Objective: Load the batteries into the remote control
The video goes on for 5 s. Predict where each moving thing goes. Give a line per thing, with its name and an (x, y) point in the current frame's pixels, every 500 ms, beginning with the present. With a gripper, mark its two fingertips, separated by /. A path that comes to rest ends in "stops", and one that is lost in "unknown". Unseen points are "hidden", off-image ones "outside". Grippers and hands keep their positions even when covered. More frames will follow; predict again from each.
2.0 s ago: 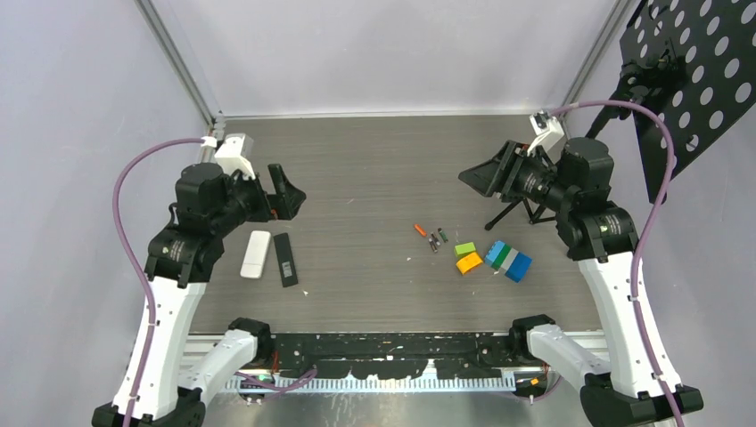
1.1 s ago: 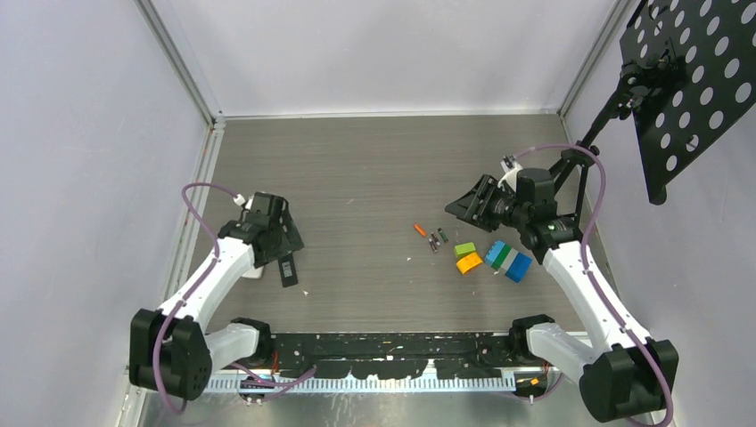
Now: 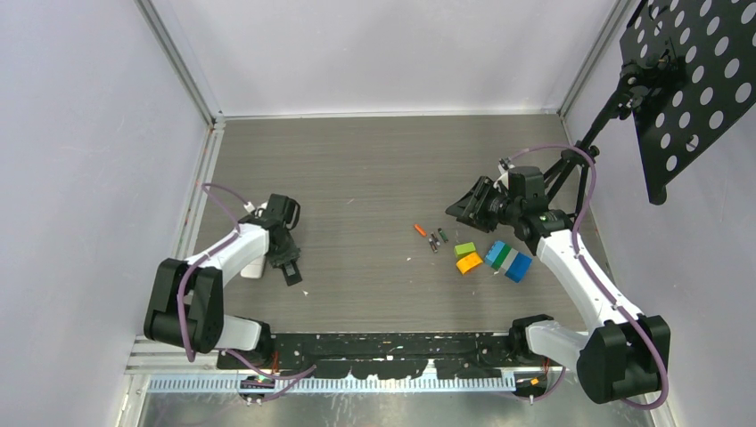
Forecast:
black remote control: (286, 258) (325, 233) (376, 241) (376, 230) (380, 186) (385, 159) (384, 161) (384, 163) (381, 169) (377, 177) (371, 178)
black battery cover: hidden (328, 215) (388, 222) (390, 212) (401, 176) (411, 155) (410, 157) (409, 159) (406, 165) (402, 173) (396, 176)
robot's left gripper: (285, 262)/(291, 259) (330, 236)/(341, 235) (372, 242)/(381, 247) (368, 232)/(381, 241) (345, 202)/(376, 204) (375, 189)/(390, 181) (387, 177)/(395, 170) (389, 171)/(392, 169) (382, 177)/(384, 174) (375, 168)/(378, 163) (374, 171)/(375, 169)
robot's right gripper: (448, 211)/(458, 217) (419, 215)/(432, 223) (386, 211)/(402, 220) (383, 216)/(386, 218) (396, 176)/(397, 179) (410, 145)/(408, 148) (407, 151)/(405, 154) (406, 156)/(404, 159) (403, 165)/(402, 168) (400, 171)/(399, 175) (394, 167)/(393, 170)

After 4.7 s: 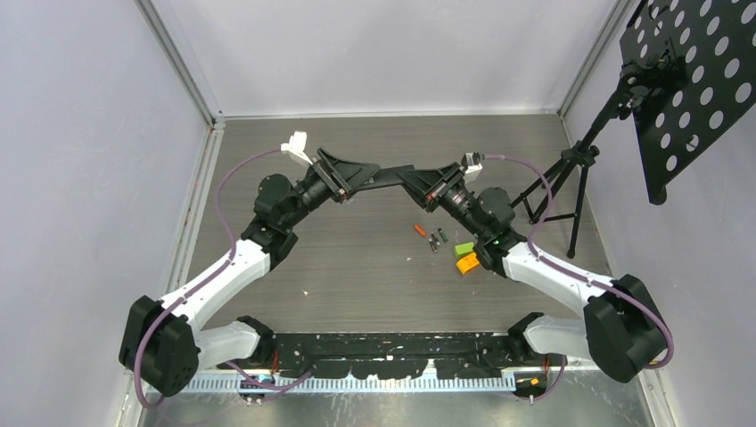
black remote control: (377, 178) (369, 177) (364, 183) (364, 202) (364, 204) (360, 201) (351, 185) (352, 190) (353, 198) (349, 203) (342, 209)
black battery cover: (402, 175) (394, 177) (388, 185) (388, 208) (387, 211) (382, 207) (373, 188) (375, 193) (377, 201) (373, 207) (369, 206)
robot's left gripper: (376, 172)/(379, 166) (371, 171)/(372, 169) (364, 181)/(365, 181) (363, 195)/(364, 194) (363, 198)/(364, 197) (360, 194)/(360, 193) (345, 179)/(346, 177) (347, 183)/(348, 182) (346, 191)/(347, 189) (343, 199)/(345, 197) (340, 205)/(342, 204)
robot's right gripper: (398, 172)/(398, 175) (393, 168)/(393, 171) (374, 180)/(376, 186) (371, 201)/(370, 202) (371, 213)/(371, 213) (371, 208)/(370, 209) (384, 193)/(383, 196) (382, 193)/(383, 201) (375, 199)/(378, 203) (376, 206)/(378, 209) (376, 206)/(378, 209)

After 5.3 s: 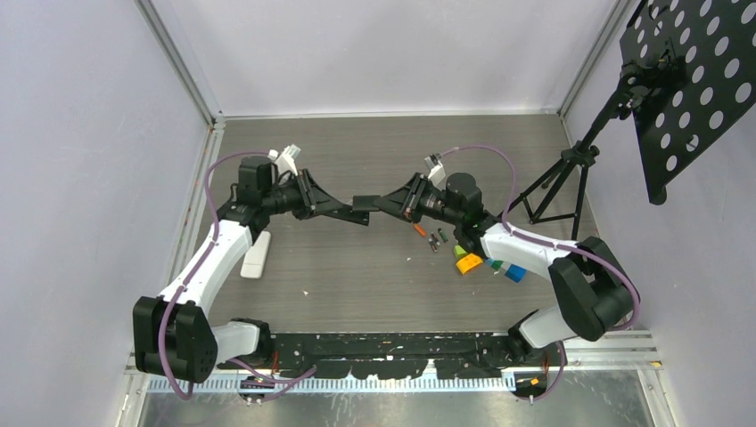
black remote control: (338, 212) (329, 220) (334, 218) (338, 217) (339, 227) (340, 231) (335, 191) (330, 168) (331, 171) (331, 186) (331, 196)
black battery cover: (367, 203) (379, 215) (380, 220) (380, 225) hidden hidden (380, 225) stops
robot's left gripper: (339, 206)/(341, 204) (330, 217)/(333, 216) (332, 217)/(335, 216) (339, 212)/(341, 211) (342, 223)/(342, 225) (343, 225)/(343, 228) (334, 180)/(340, 180) (333, 172)/(335, 170) (336, 172)/(338, 170) (336, 182)/(337, 182) (334, 191)/(335, 192)
robot's right gripper: (374, 203)/(376, 205) (384, 212)/(387, 214) (385, 219)/(405, 226) (376, 223)/(387, 214) (367, 249)/(368, 238) (362, 251)/(362, 248) (348, 222)/(349, 220) (338, 200)/(337, 200) (340, 206)/(340, 206) (347, 217)/(354, 216) (387, 214)/(402, 213)

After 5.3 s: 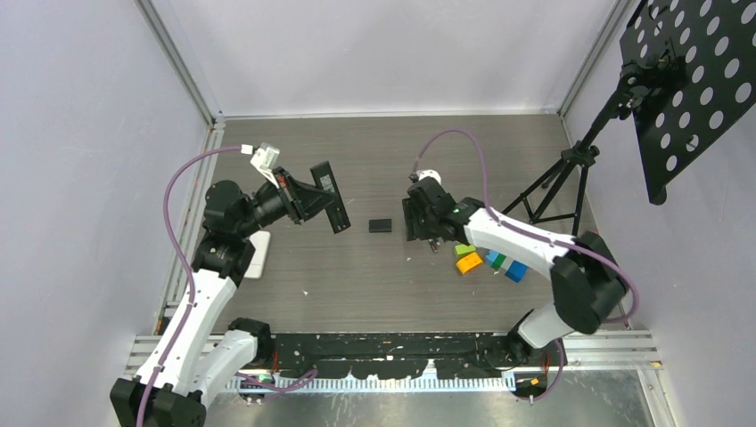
black remote control: (331, 197) (331, 198) (331, 198) (333, 198) (336, 198) (337, 194) (337, 192) (338, 191) (338, 189) (337, 190) (321, 210)
small dark battery: (432, 245) (432, 245) (432, 245) (422, 236) (405, 220) (368, 212) (349, 212) (348, 212) (341, 256) (333, 307) (322, 324)
robot's left gripper: (334, 191)/(335, 192) (334, 192)/(336, 193) (334, 193)/(336, 194) (335, 195)/(336, 196) (337, 192)/(339, 193) (340, 186)/(341, 185) (341, 186)/(342, 185) (343, 184)/(343, 182) (344, 184)/(344, 182) (343, 182)/(343, 180) (320, 207)/(322, 205)
robot's right gripper: (408, 232)/(426, 229) (419, 231)/(431, 228) (428, 237)/(435, 236) (431, 241)/(433, 240) (414, 217)/(415, 217) (361, 202)/(362, 202) (348, 200)/(349, 200) (343, 204)/(345, 202) (340, 211)/(348, 204) (343, 209)/(351, 202) (344, 258)/(361, 246)

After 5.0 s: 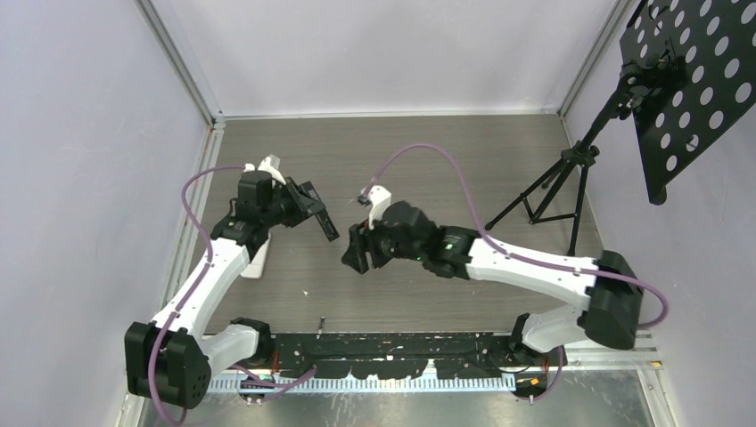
black remote control: (320, 211) (291, 212) (284, 213) (278, 213) (274, 213) (270, 211) (294, 216) (330, 207) (338, 201) stops
small dark battery: (321, 324) hidden hidden hidden hidden hidden (345, 255) (349, 227) (350, 218) stops
robot's left gripper: (319, 207)/(322, 205) (287, 207)/(290, 206) (283, 209)/(286, 208) (276, 209)/(279, 207) (268, 207)/(272, 206) (266, 207)/(269, 205) (292, 211)/(294, 209) (340, 203)/(341, 202) (342, 192)/(343, 191) stops
robot's right gripper: (343, 259)/(361, 247) (329, 326)/(341, 305) (328, 328)/(330, 304) (323, 324)/(324, 303) (316, 324)/(318, 301) (314, 307)/(315, 304) (351, 266)/(353, 264) (350, 212)/(353, 211) (349, 212)/(352, 211) stops

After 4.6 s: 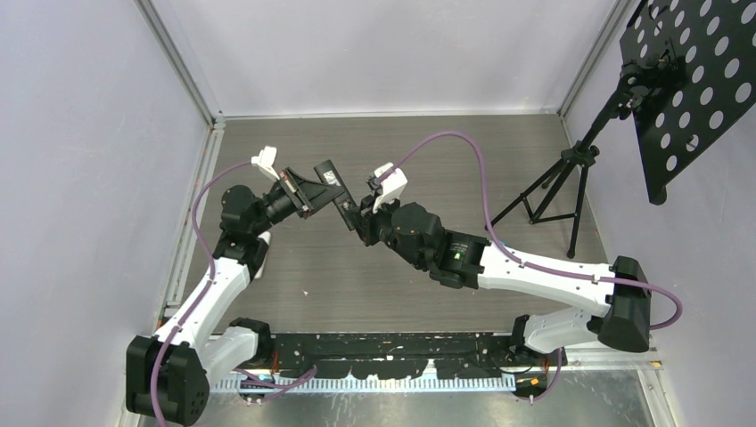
robot's right gripper: (349, 211)/(351, 209) (344, 213)/(350, 209) (340, 217)/(354, 209) (350, 208)/(374, 199) (364, 191)/(386, 203) (344, 185)/(360, 200) (339, 184)/(348, 196) (340, 187)/(344, 195) (340, 187)/(343, 191) (337, 185)/(346, 196) (366, 184)/(378, 191)

